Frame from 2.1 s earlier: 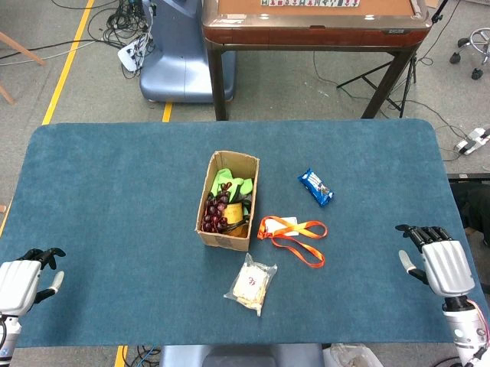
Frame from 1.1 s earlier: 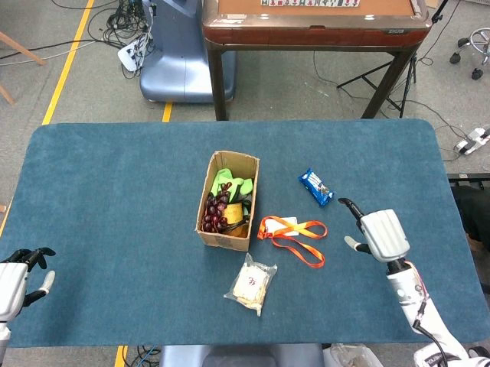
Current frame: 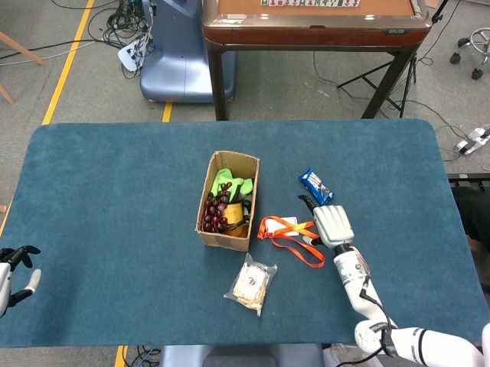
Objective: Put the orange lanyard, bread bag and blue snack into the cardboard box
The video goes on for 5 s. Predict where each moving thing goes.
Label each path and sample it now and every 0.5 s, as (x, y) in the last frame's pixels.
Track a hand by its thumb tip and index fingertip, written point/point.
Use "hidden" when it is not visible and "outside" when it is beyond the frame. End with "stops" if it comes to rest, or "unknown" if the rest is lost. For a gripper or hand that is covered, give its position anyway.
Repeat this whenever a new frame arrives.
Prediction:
left robot hand: (38, 270)/(40, 252) (28, 270)/(30, 253) (13, 269)/(14, 256) (8, 268)/(8, 257) (5, 270)/(5, 259) stops
right robot hand: (304, 237)/(299, 196) (290, 243)/(286, 204) (280, 248)/(276, 210) (278, 248)/(274, 210) (278, 246)/(275, 209) (280, 243)/(277, 205) (280, 240)/(278, 205) (281, 236)/(279, 212) stops

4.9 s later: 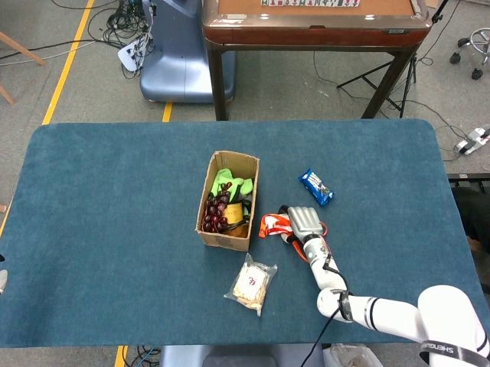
orange lanyard with badge: (292, 232) (290, 234) (286, 231) (281, 225) (276, 212) (261, 194) (239, 186) (224, 186) (226, 188) (232, 193) (233, 195)
right robot hand: (282, 234)/(279, 213) (281, 235)/(279, 214) (281, 233)/(277, 212) (282, 230)/(277, 206) (278, 220)/(271, 192) (265, 203)/(256, 172) (242, 194)/(234, 163) (226, 193)/(218, 164) (228, 194)/(221, 168) (236, 199)/(230, 171) (239, 206)/(232, 170)

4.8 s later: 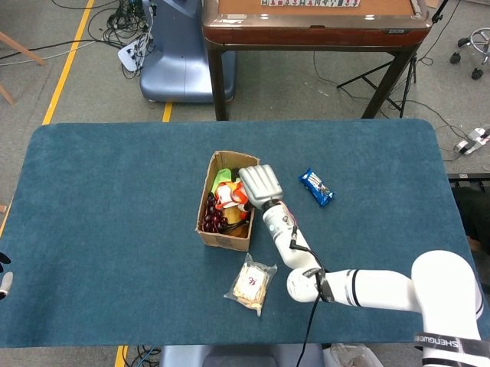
clear bread bag: (250, 284) (250, 284) (250, 284) (250, 284) (250, 284) (250, 284) (250, 284) (251, 284) (242, 287) (220, 272) (224, 229)
left robot hand: (10, 273)/(11, 262) (12, 273)/(12, 262) (16, 273)/(17, 263) (20, 274)/(21, 263) (21, 273)/(21, 264) (18, 273)/(18, 263) (14, 272)/(14, 262) (15, 273)/(16, 262) stops
right robot hand: (239, 205)/(234, 175) (240, 208)/(229, 162) (256, 243)/(236, 206) (272, 276)/(242, 245) (277, 293)/(244, 264) (265, 301)/(230, 272) (258, 301)/(225, 272) (259, 297)/(233, 275) (251, 302)/(226, 280) (232, 291)/(204, 267) (235, 250)/(211, 221)

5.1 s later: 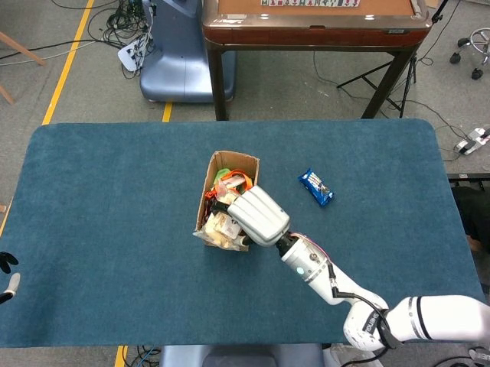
clear bread bag: (226, 219) (232, 201) (230, 207) stops
right robot hand: (237, 240)/(214, 210) (240, 222)/(224, 192) (244, 219)/(218, 169) (291, 211)/(275, 161) (330, 208)/(323, 161) (351, 209)/(350, 167) (344, 213)/(344, 176) (336, 218)/(334, 182) (326, 224)/(322, 189) (305, 236)/(297, 201) (300, 224)/(290, 193)

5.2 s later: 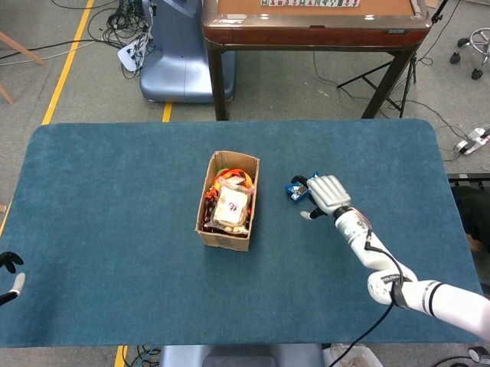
blue snack packet: (306, 187) (306, 187) (306, 187) (306, 188) (306, 190) (296, 180) (274, 169) (244, 166) (234, 167) (236, 170) (237, 171)
left robot hand: (22, 274)/(23, 264) (20, 273)/(21, 263) (18, 273)/(18, 263) (15, 274)/(16, 263) (15, 273)/(16, 263) (18, 273)/(18, 263) (18, 273)/(18, 263) (13, 273)/(13, 262) (12, 273)/(12, 262) (14, 273)/(15, 263) (25, 274)/(25, 264)
right robot hand: (302, 213)/(292, 183) (309, 194)/(302, 166) (309, 199)/(303, 174) (308, 200)/(304, 180) (308, 198)/(304, 183) (299, 189)/(295, 171) (276, 180)/(273, 160) (246, 177)/(242, 156) (233, 181)/(229, 153) (242, 189)/(238, 152) (302, 199)/(301, 179)

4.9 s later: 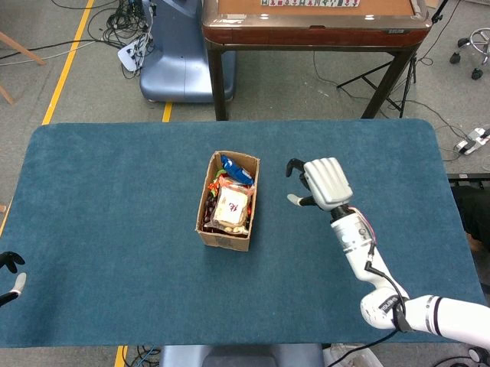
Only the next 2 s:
left robot hand: (23, 274)/(24, 264) (31, 274)/(32, 265) (44, 275)/(45, 266) (49, 276)/(50, 267) (51, 276)/(51, 268)
right robot hand: (289, 196)/(288, 176) (353, 210)/(353, 193) (388, 239)/(391, 219) (413, 254)/(418, 234) (420, 256)/(426, 236)

